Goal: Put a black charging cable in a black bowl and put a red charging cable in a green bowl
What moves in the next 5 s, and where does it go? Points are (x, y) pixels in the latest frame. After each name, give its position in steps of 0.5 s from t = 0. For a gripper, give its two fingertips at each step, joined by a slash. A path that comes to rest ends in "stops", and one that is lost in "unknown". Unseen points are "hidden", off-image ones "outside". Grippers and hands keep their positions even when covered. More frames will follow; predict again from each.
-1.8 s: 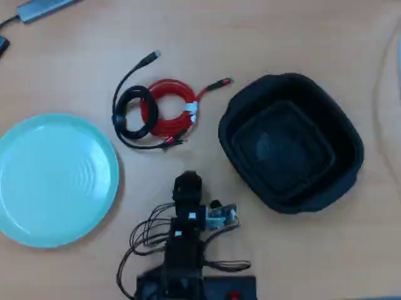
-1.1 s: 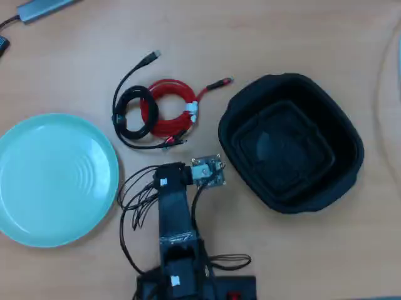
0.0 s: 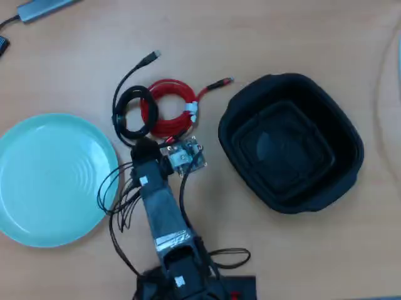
black coiled charging cable: (137, 109) (137, 109) (137, 109) (137, 109) (137, 109) (134, 112) (131, 116) (132, 122) (148, 139) (163, 152) (181, 148)
gripper: (140, 143)/(151, 170) (130, 135)/(132, 164) (114, 130)/(115, 158) (119, 131)/(115, 159) (129, 125)/(127, 151) (128, 138)/(128, 150) (128, 148)/(128, 149) (120, 138)/(120, 138) (139, 136)/(139, 136) (155, 135)/(155, 135) (172, 127)/(172, 127)

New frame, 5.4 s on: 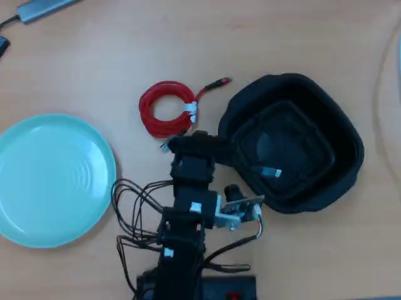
black coiled charging cable: (211, 149) (239, 152) (252, 135) (263, 132) (274, 130) (284, 130) (282, 133) stops
gripper: (201, 127)/(201, 127) (224, 130)/(224, 130) (234, 110)/(234, 110) (267, 108)/(267, 108) (275, 110)/(275, 110) (298, 110)/(286, 126) (295, 102)/(281, 122) (203, 76)/(201, 100) (164, 103)/(154, 125) (153, 102)/(142, 122) (160, 113)/(146, 132)

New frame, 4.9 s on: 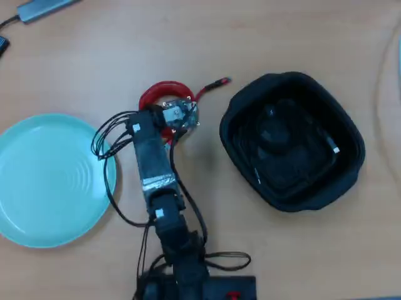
red coiled charging cable: (172, 110) (171, 110) (170, 111) (169, 111) (164, 103) (155, 91) (119, 103) (73, 124) (35, 162) (27, 165) (26, 168)
gripper: (159, 111)/(146, 129) (156, 109)/(143, 126) (153, 120)/(145, 131) (150, 125)/(145, 131) (145, 114)/(140, 120) (140, 105)/(137, 112) (108, 124)/(106, 133) (73, 148)/(76, 157) (43, 183)/(49, 190) (29, 186)/(36, 192) (28, 190)/(34, 196)

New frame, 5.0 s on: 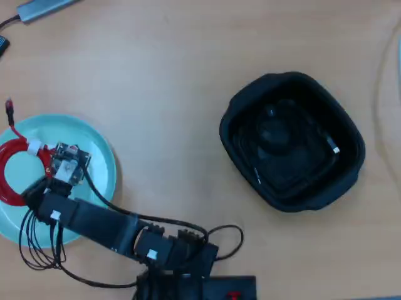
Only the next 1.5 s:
red coiled charging cable: (26, 168) (32, 175) (34, 178) (34, 178)
gripper: (28, 190)/(34, 196) (16, 187)/(27, 198) (32, 180)/(40, 189) (89, 146)/(89, 146)

